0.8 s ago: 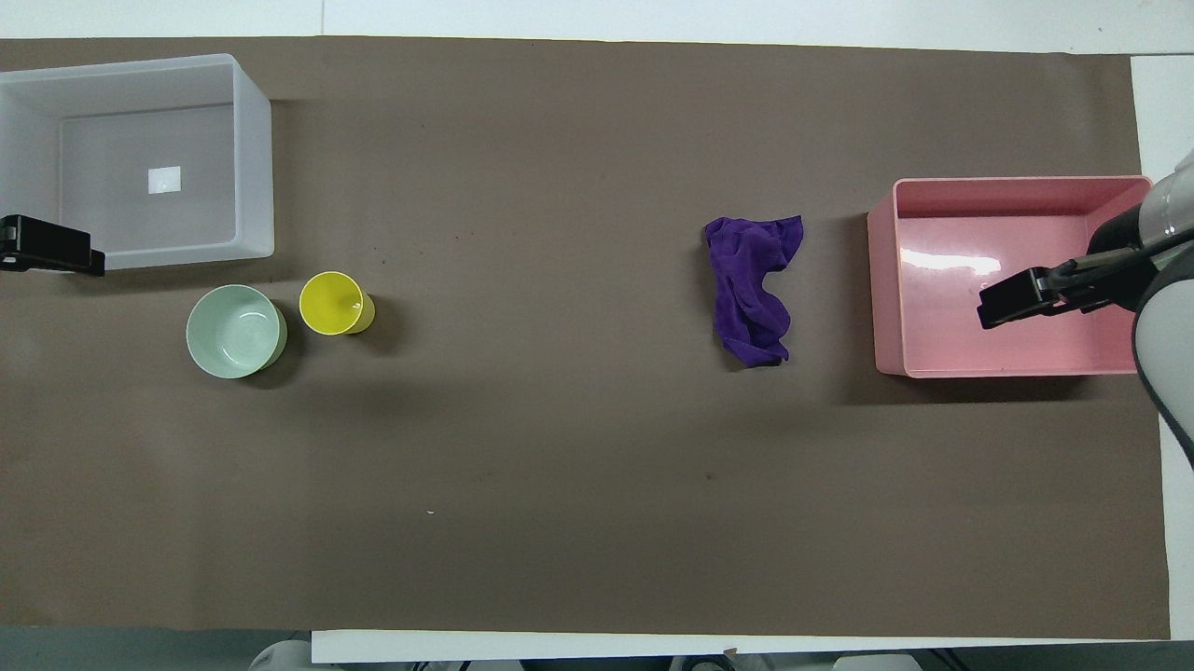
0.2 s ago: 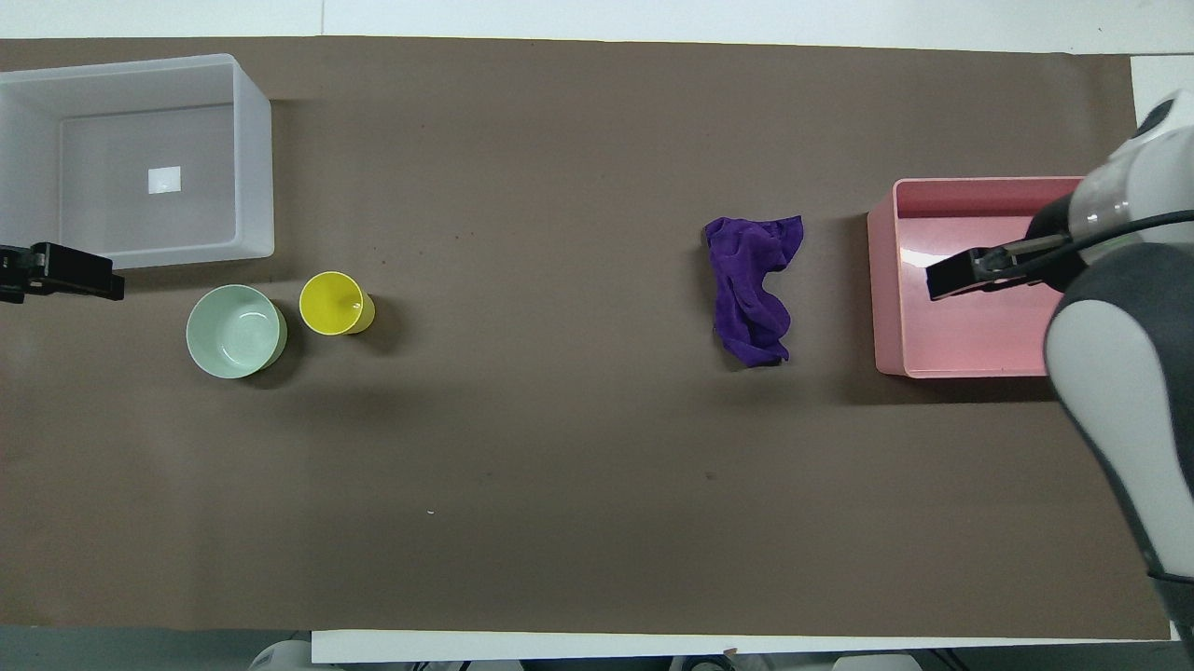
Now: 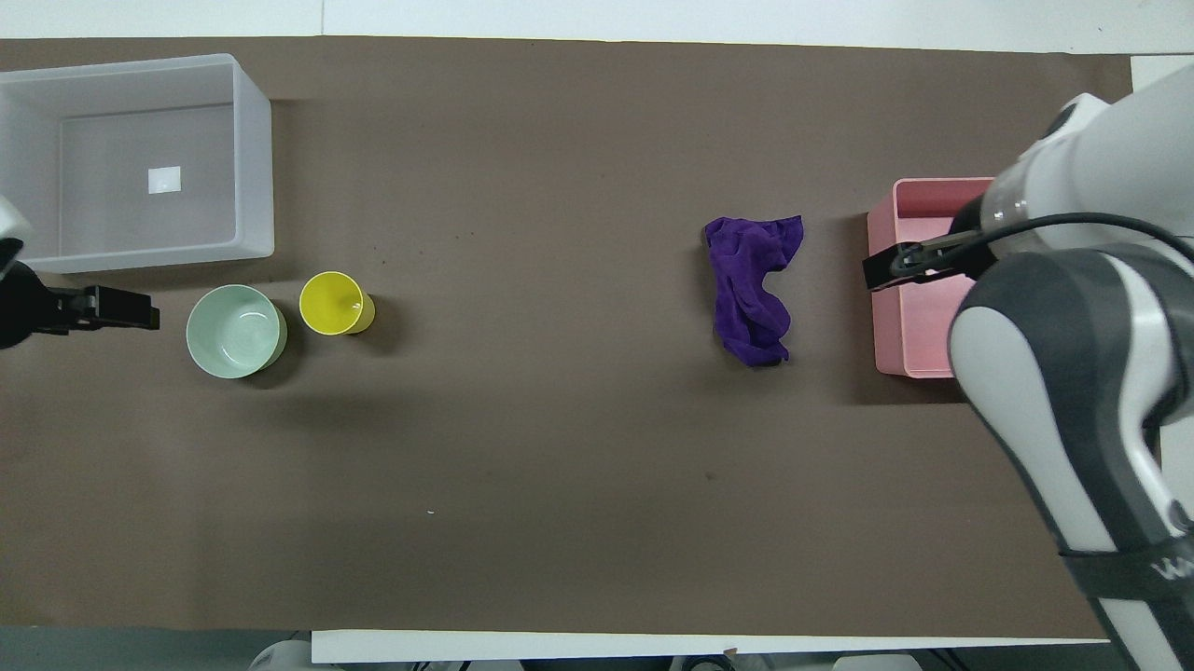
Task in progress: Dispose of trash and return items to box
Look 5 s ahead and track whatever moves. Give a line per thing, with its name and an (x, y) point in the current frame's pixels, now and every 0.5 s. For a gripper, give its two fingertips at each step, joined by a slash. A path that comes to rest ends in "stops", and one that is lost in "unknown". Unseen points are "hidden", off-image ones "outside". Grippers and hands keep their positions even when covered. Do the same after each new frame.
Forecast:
pale green bowl: (235, 332) (235, 332) (225, 327) (155, 283) (144, 213) (162, 167) stops
yellow cup: (336, 304) (336, 304) (336, 304) (336, 304) (336, 304) (336, 304) (336, 304) (336, 304) (336, 306) (327, 284) (221, 209)
purple cloth: (752, 287) (752, 287) (752, 287) (761, 283) (825, 279) (917, 279) (994, 301) (1006, 314) (977, 310) (966, 308) (966, 308)
robot's left gripper: (153, 322)/(69, 329) (234, 366)/(170, 375) (214, 347)/(202, 349) (115, 299)/(112, 299) (78, 181)/(76, 182) (132, 186)/(126, 188) (110, 151)/(50, 173) (301, 265)/(230, 285) (323, 317)/(257, 338) (308, 310)/(297, 314) (193, 214)/(191, 215)
robot's right gripper: (953, 265)/(868, 280) (814, 255)/(745, 267) (775, 264)/(716, 274) (750, 266)/(741, 268) (816, 251)/(809, 252) (924, 258)/(916, 258) (1039, 285)/(1032, 285) (993, 296)/(986, 296) (1006, 286)/(963, 288) (996, 262)/(924, 274) (986, 257)/(906, 269)

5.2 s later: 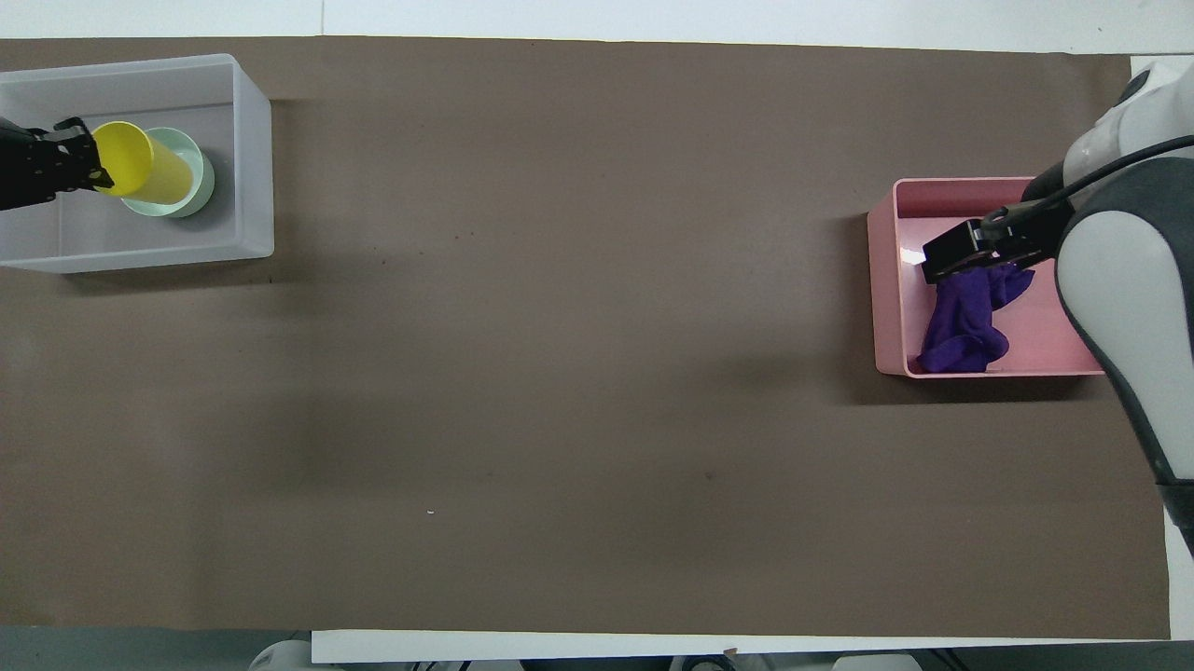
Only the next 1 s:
robot's left gripper: (100, 178)/(99, 180) (108, 188)/(106, 189) (95, 158)/(47, 190)
robot's right gripper: (1013, 261)/(929, 273) (1061, 281)/(970, 294) (1072, 284)/(978, 297)

